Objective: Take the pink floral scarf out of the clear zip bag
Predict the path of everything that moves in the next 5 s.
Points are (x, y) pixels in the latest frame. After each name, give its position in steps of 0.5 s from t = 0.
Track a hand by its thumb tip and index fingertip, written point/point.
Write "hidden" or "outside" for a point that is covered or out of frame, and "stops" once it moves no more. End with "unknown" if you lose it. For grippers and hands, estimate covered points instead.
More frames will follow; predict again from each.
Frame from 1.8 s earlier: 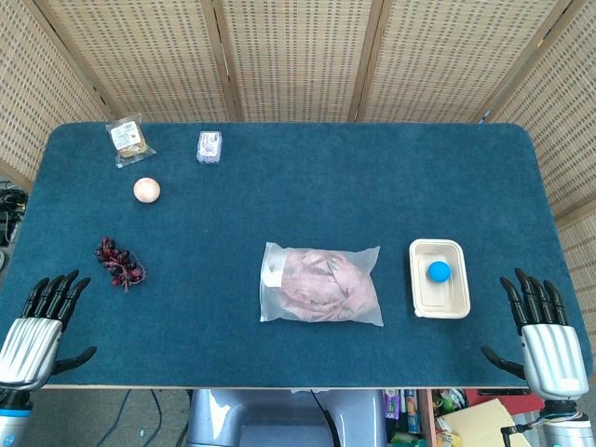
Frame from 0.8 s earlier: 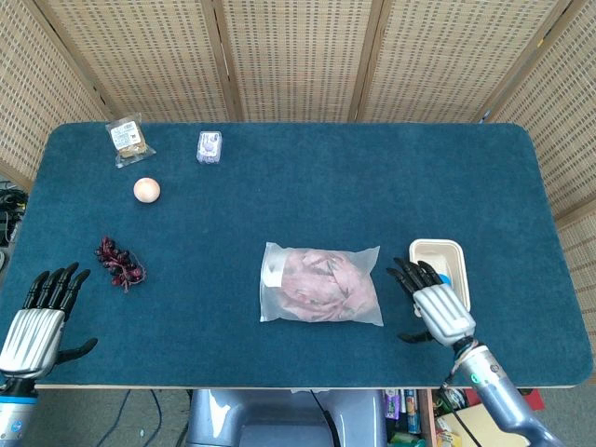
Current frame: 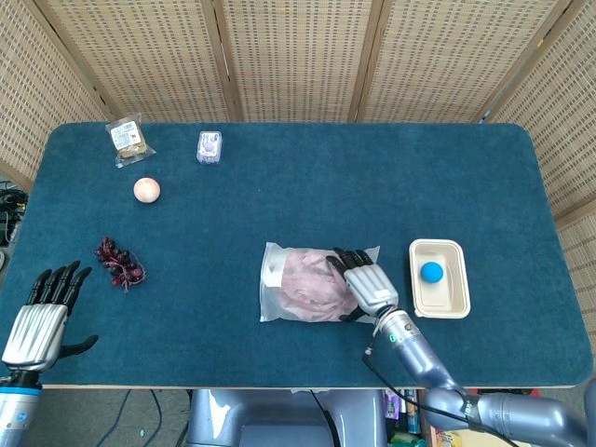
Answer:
pink floral scarf: (322, 285) (321, 285) (313, 281) (298, 284) (273, 275) (264, 271) stops
clear zip bag: (320, 284) (320, 285) (312, 280) (297, 282) (272, 273) (263, 269) stops
left robot hand: (97, 337)/(90, 268) (98, 337)/(91, 268) (100, 338)/(95, 270) (111, 316)/(109, 248) (169, 285)/(177, 239) (213, 280)/(220, 235) (227, 283)/(235, 240) (235, 286)/(247, 255) (232, 281)/(243, 257) (229, 279)/(238, 258) (222, 276)/(229, 256)
right robot hand: (340, 318)/(327, 257) (338, 318)/(327, 256) (337, 301)/(328, 269) (328, 299)/(315, 272) (308, 288)/(293, 260) (300, 284)/(284, 256) (297, 283)/(282, 254) (295, 284)/(282, 256) (297, 285)/(284, 256) (311, 296)/(289, 251) (334, 305)/(307, 250)

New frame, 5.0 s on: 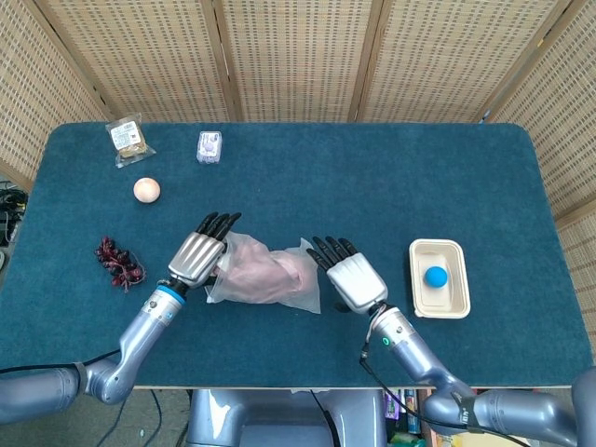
pink floral scarf: (263, 273) (261, 270) (269, 270) (272, 270) (271, 269) (271, 268) (269, 267) (267, 267) (266, 267) (239, 247) (206, 242)
clear zip bag: (264, 273) (264, 270) (272, 269) (274, 269) (274, 268) (274, 267) (272, 267) (271, 267) (270, 267) (279, 256) (315, 243)
left robot hand: (222, 276)/(229, 256) (222, 269)/(231, 251) (232, 270)/(240, 252) (234, 270)/(242, 252) (233, 271)/(242, 252) (233, 271)/(241, 252) (230, 270)/(238, 251) (228, 269)/(236, 250) (225, 268)/(233, 248) (196, 246)/(204, 217) (150, 230)/(156, 197)
right robot hand: (334, 305)/(307, 250) (320, 298)/(338, 288) (288, 317)/(310, 307) (273, 313)/(293, 301) (272, 306)/(287, 296) (277, 301)/(285, 292) (282, 300)/(286, 292) (283, 300)/(287, 291) (284, 300)/(288, 291) (303, 290)/(307, 279) (343, 273)/(350, 262)

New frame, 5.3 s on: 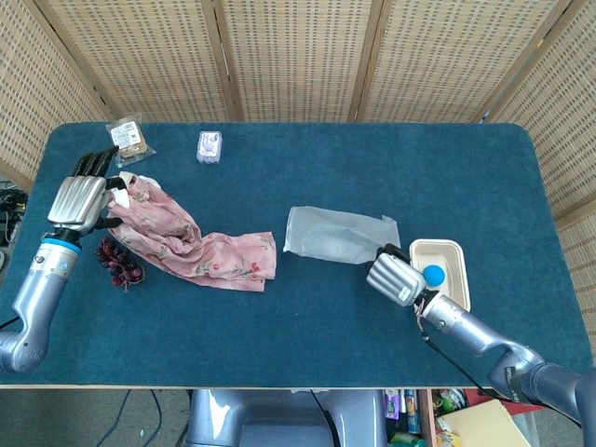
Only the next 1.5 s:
pink floral scarf: (185, 241) (178, 244) (170, 246) (170, 246)
clear zip bag: (341, 236) (348, 227) (342, 233) (338, 248)
peach-colored ball: (146, 190) (147, 188) (150, 180) (152, 172)
left robot hand: (121, 222)/(125, 188) (108, 227)/(107, 178) (84, 244)/(69, 169) (68, 267)/(42, 192)
right robot hand: (371, 262)/(379, 250) (386, 262)/(384, 243) (421, 278)/(403, 236) (451, 291)/(437, 235)

